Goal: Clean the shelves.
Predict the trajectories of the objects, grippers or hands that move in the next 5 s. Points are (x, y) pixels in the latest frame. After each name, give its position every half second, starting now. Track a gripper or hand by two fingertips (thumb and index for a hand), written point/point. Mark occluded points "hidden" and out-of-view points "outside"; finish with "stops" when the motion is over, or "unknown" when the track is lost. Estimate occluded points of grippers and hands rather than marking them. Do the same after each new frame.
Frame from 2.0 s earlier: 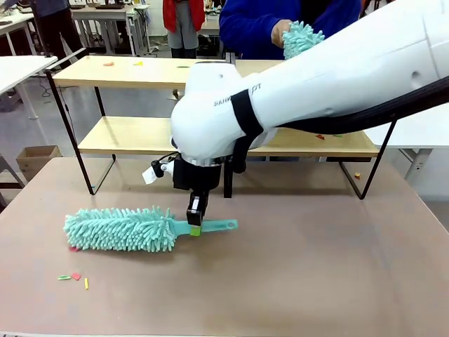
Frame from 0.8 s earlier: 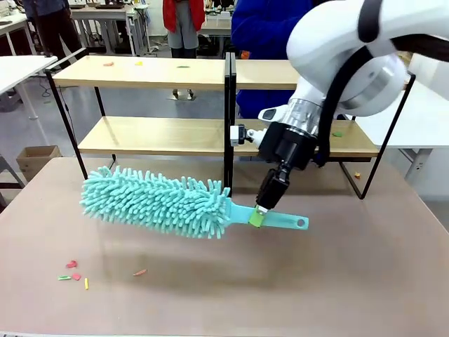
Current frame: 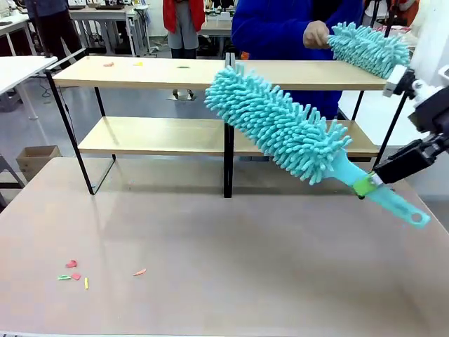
turquoise microfiber duster: (303, 140) (277, 160) (279, 159) (375, 112) (410, 60) hidden hidden hidden hidden (403, 144) hidden
turquoise microfiber duster: (363, 48) (347, 39) (312, 53) (256, 146) (229, 152) (217, 153) (220, 146) (234, 128) (247, 111) (262, 102) (279, 105)
human hand: (328, 36)/(327, 44) (307, 32)/(304, 39) (265, 53)/(261, 58) (226, 114)/(223, 121) outside outside outside outside outside (256, 65)/(252, 72) (269, 72)/(266, 79)
robot's right gripper: (352, 191)/(352, 192) (334, 207)/(333, 208) (339, 205)/(338, 206) outside outside outside outside outside outside outside outside

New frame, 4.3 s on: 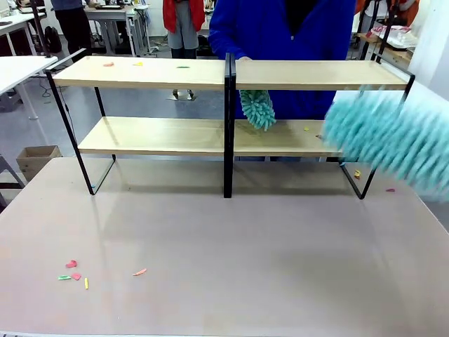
turquoise microfiber duster: (403, 144) hidden hidden hidden hidden (439, 146) (405, 134) (377, 117) (349, 100) (293, 61) (261, 32)
turquoise microfiber duster: (255, 100) (272, 104) (289, 107) (306, 111) (326, 114) (346, 114) (340, 103) hidden hidden (279, 114) hidden
yellow paper scrap: (307, 128) hidden hidden hidden hidden hidden (347, 166) stops
red paper scrap: (320, 137) hidden hidden hidden hidden hidden (359, 189) stops
human hand: (250, 62)/(247, 69) (264, 69)/(260, 76) (277, 76)/(274, 84) (290, 83)/(287, 91) (305, 89)/(302, 98) (321, 92)/(318, 100) (318, 90)/(314, 97) outside outside (250, 107)/(243, 112) outside
robot's right gripper: outside outside outside outside outside outside outside outside outside (369, 86)/(366, 89) (292, 39)/(286, 41)

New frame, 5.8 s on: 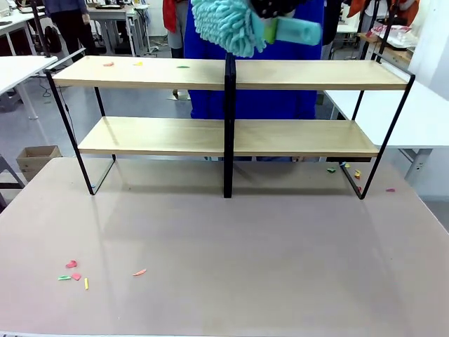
turquoise microfiber duster: (246, 27) (202, 36) (194, 51) (180, 65) (140, 72) (94, 68) (93, 58) (105, 28) (140, 17) (175, 6) (382, 10)
orange paper scrap: (109, 64) (109, 64) (109, 64) (107, 64) (100, 66) hidden (68, 183) stops
yellow paper scrap: (138, 64) (138, 64) (138, 64) (138, 64) hidden hidden hidden hidden hidden (92, 61) (92, 61)
thin green paper scrap: (183, 67) (183, 67) hidden hidden hidden hidden hidden (106, 187) stops
robot's right gripper: (272, 40)/(266, 42) (223, 56)/(217, 57) (213, 71)/(207, 72) (191, 80)/(185, 81) (156, 91)/(150, 93) (124, 88)/(118, 89) (135, 68)/(130, 68) (169, 30)/(165, 29) (202, 15)/(198, 14) outside outside

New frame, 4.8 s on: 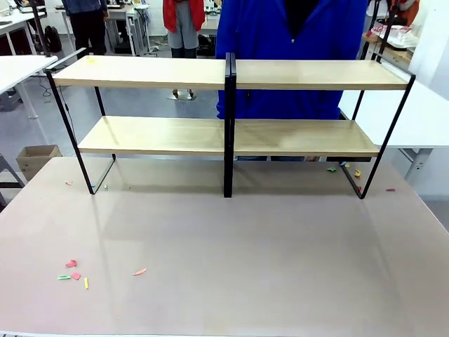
turquoise microfiber duster: hidden (382, 10) hidden (196, 8) (190, 10) (162, 22) (150, 32) (138, 42) (131, 44) (131, 56) (130, 63)
robot's right gripper: outside outside outside outside (252, 3)/(247, 3) (189, 38)/(184, 39) (189, 58)/(185, 59) (180, 60)/(176, 61) (169, 60)/(165, 61) (178, 68)/(174, 69) (194, 73)/(192, 74)

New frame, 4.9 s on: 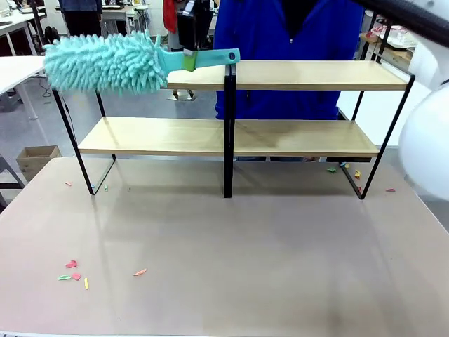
turquoise microfiber duster: (130, 63) hidden hidden hidden hidden (382, 11) (382, 36) (382, 20) (428, 7) stops
robot's right gripper: (191, 69)/(189, 70) (210, 57)/(210, 56) (237, 11)/(238, 8) outside outside outside outside outside outside outside outside

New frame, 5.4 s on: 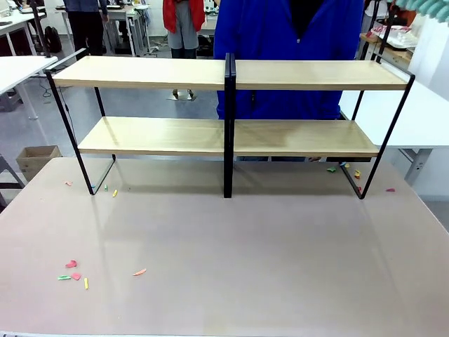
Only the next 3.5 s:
turquoise microfiber duster: (427, 7) (379, 212) (358, 248) (353, 245) (348, 256) (345, 264) stops
robot's left gripper: outside (50, 143)/(64, 146) (88, 201)/(81, 220) stops
robot's right gripper: outside outside outside (445, 263)/(448, 259) (444, 201)/(437, 192) outside outside outside

